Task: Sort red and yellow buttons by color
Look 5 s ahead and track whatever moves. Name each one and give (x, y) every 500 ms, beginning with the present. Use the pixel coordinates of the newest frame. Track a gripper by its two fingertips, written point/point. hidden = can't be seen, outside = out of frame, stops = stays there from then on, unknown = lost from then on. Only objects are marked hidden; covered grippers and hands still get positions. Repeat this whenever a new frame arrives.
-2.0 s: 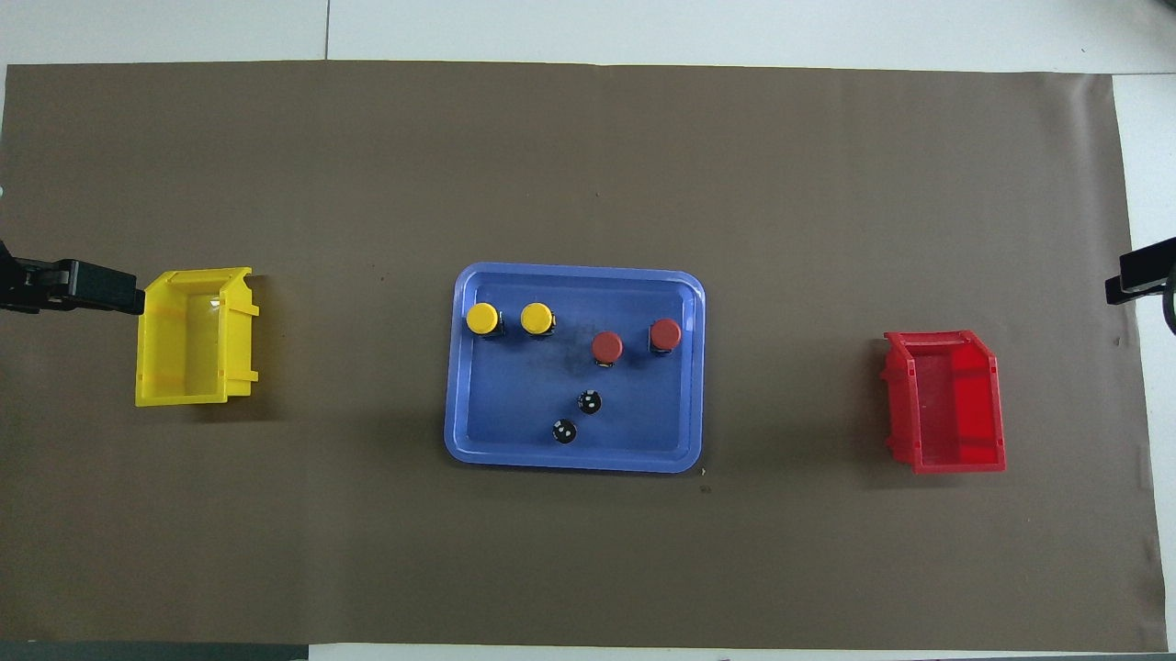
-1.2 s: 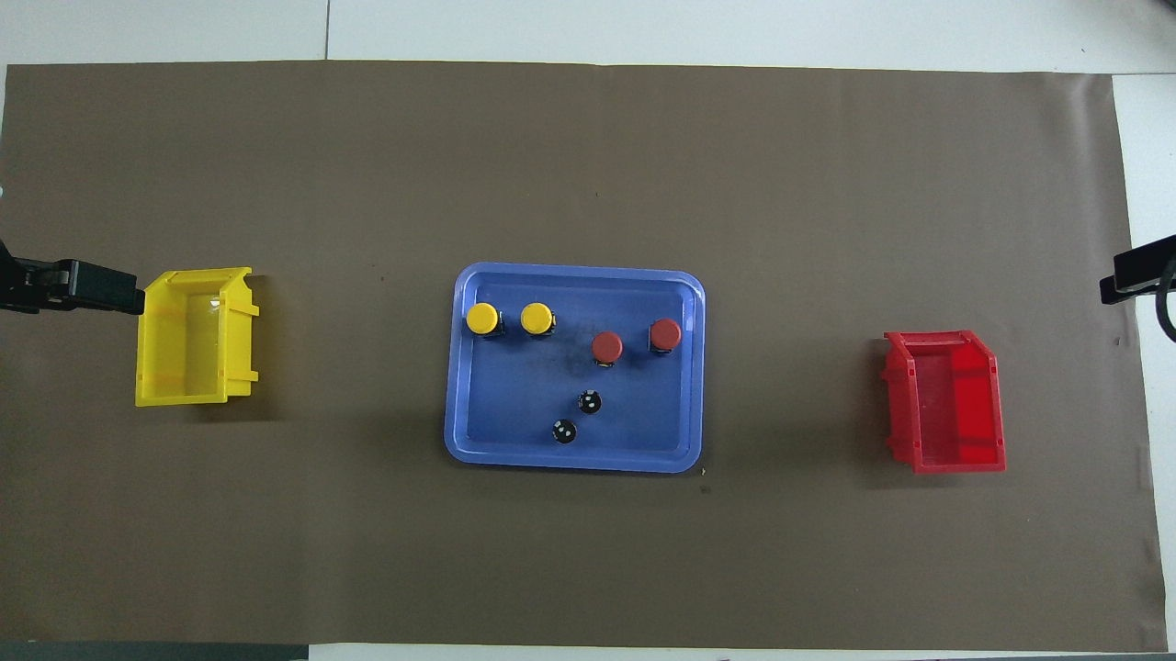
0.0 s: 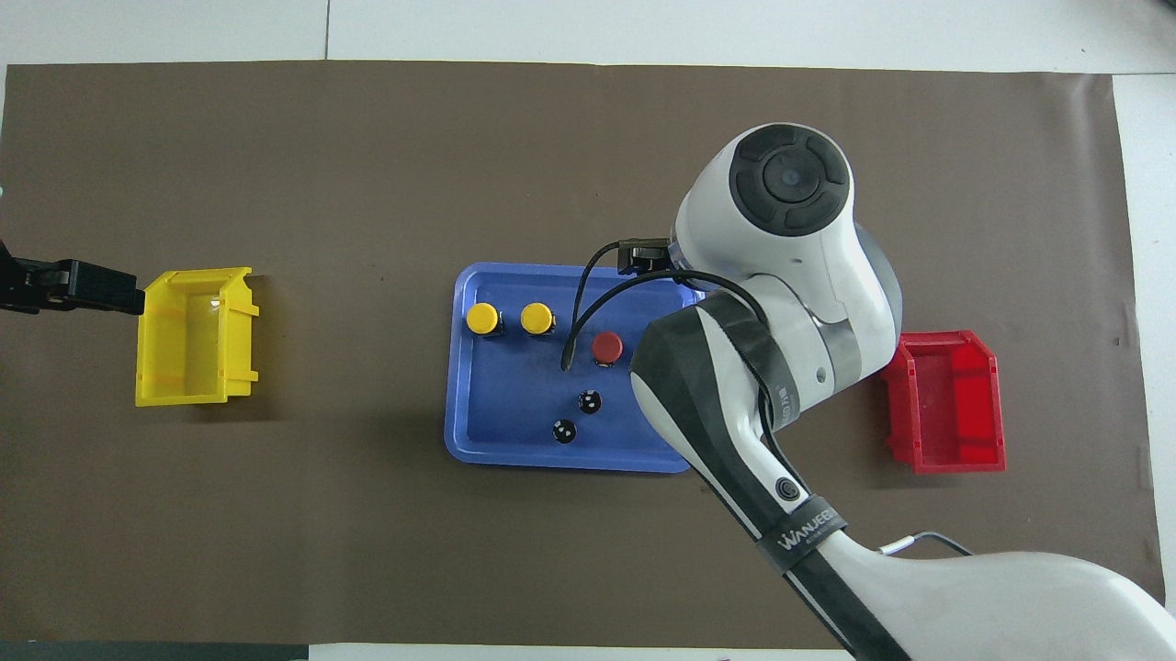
red push button: hidden (665, 336) hidden hidden hidden hidden (718, 312) (921, 357) (989, 408) (958, 425) (950, 430)
robot's left gripper: (132, 301)/(33, 301) (132, 305)/(33, 305) (125, 315)/(27, 317) (125, 315)/(27, 317) (137, 314)/(39, 315) (138, 313)/(41, 314) (295, 286)/(209, 298) (487, 298)/(424, 314) (500, 309)/(452, 323) (496, 313)/(457, 324) (494, 317)/(464, 327)
robot's right gripper: (721, 270)/(645, 268) (706, 314)/(640, 314) (693, 329)/(637, 328) (689, 334)/(641, 333) (686, 338)/(646, 337) (679, 337)/(650, 337) (739, 307)/(707, 307) (991, 352)/(957, 355) (1015, 412)/(983, 414) (986, 424)/(957, 426) (977, 428)/(948, 431)

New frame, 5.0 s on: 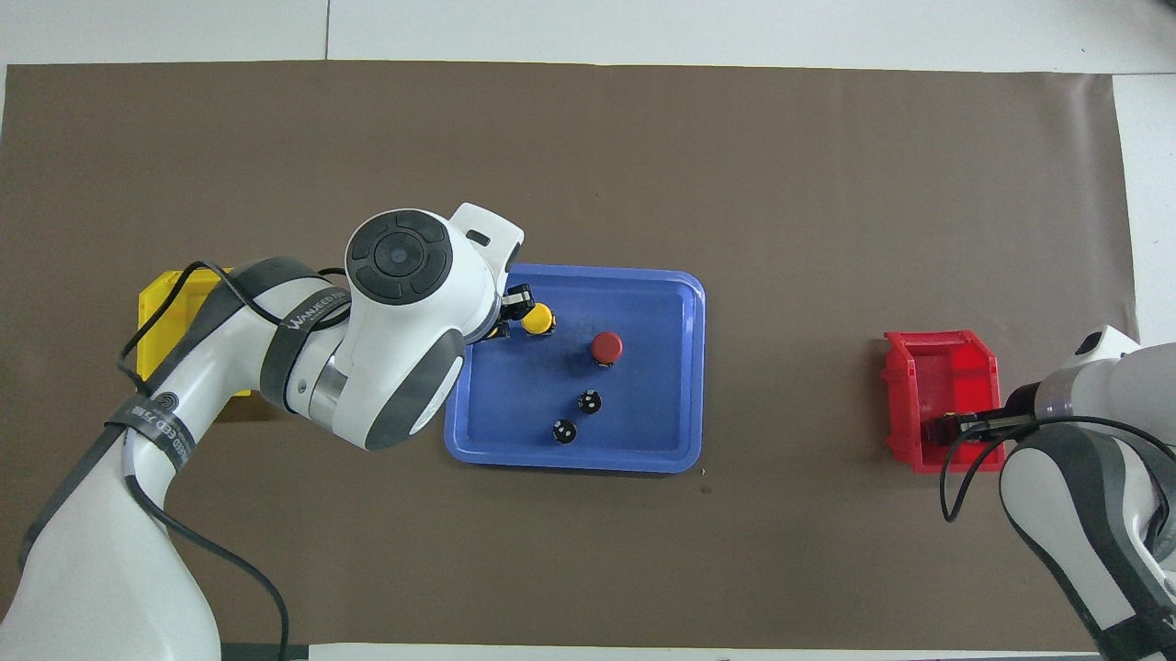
red push button: (606, 347) (606, 347) (606, 347) (606, 347) (606, 347) (606, 347) hidden hidden hidden hidden (908, 301)
yellow push button: (487, 323) (283, 295) (149, 311) (162, 353) (184, 366) (185, 364) (186, 364) (186, 364) (186, 364) (186, 364) hidden
robot's left gripper: (496, 317)/(466, 327) (286, 283)/(251, 289) (126, 294)/(91, 299) (164, 353)/(133, 358) (188, 362)/(158, 367) (191, 352)/(149, 358) (129, 309)/(49, 317) (104, 309)/(6, 305) (110, 306)/(13, 301) (131, 298)/(35, 295) (427, 286)/(348, 299)
robot's right gripper: (977, 428)/(948, 431) (972, 428)/(943, 431) (983, 425)/(940, 429) (1004, 360)/(950, 367) (786, 284)/(728, 282) (630, 319)/(580, 316) (635, 339)/(583, 336) (631, 345)/(583, 343) (626, 352)/(591, 351) (680, 311)/(648, 310) (927, 298)/(891, 301)

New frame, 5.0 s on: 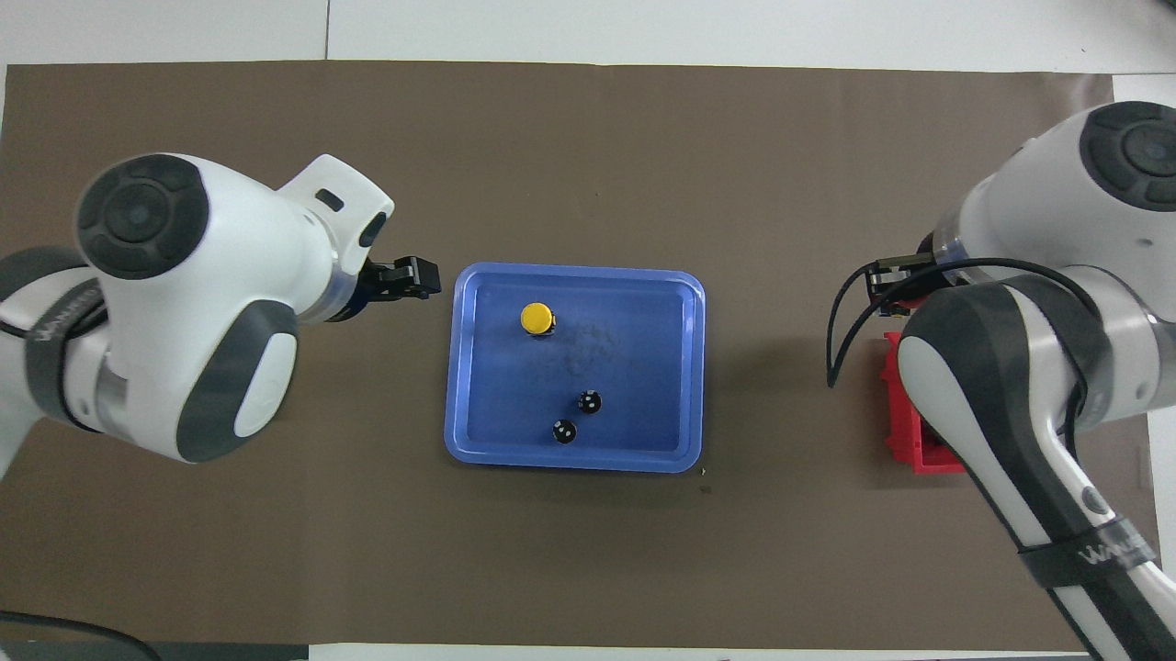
red push button: (906, 299) (946, 337) (950, 366) (944, 376) stops
yellow push button: (536, 319) hidden hidden hidden hidden hidden (258, 268) (122, 267) (154, 287) (179, 299) (188, 302)
robot's left gripper: (415, 286)/(336, 299) (550, 321)/(481, 336) (572, 307)/(511, 321) (555, 307)/(509, 318) (546, 312)/(513, 320) (519, 304)/(488, 313) (233, 245)/(195, 252) (115, 255)/(79, 263) (161, 277)/(129, 286) (178, 287)/(148, 295) (194, 293)/(160, 301)
robot's right gripper: (919, 295)/(883, 298) (992, 343)/(960, 346) (980, 369)/(949, 373) (966, 377)/(935, 380) (964, 378)/(926, 383) (1007, 336)/(951, 344) (1149, 298)/(1050, 305) outside/(1084, 293) outside/(1096, 290) outside/(1122, 310) outside/(1117, 312)

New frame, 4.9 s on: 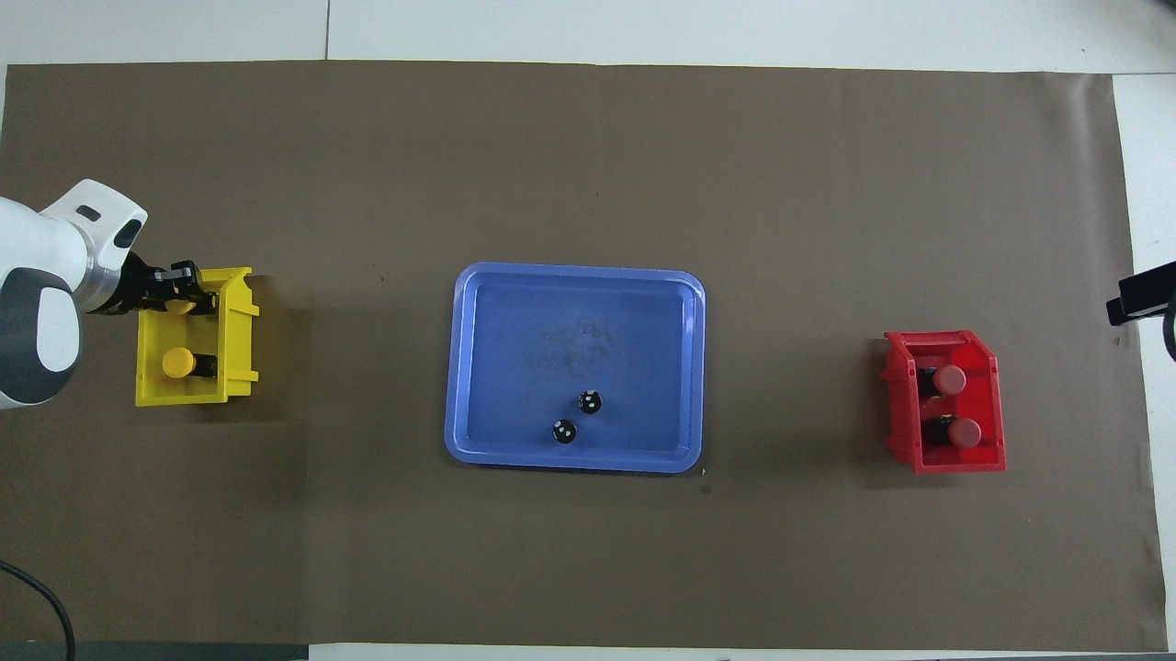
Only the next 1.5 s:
robot's left gripper: (193, 293)/(161, 301) (193, 282)/(121, 296) (143, 271)/(58, 274) (84, 274)/outside

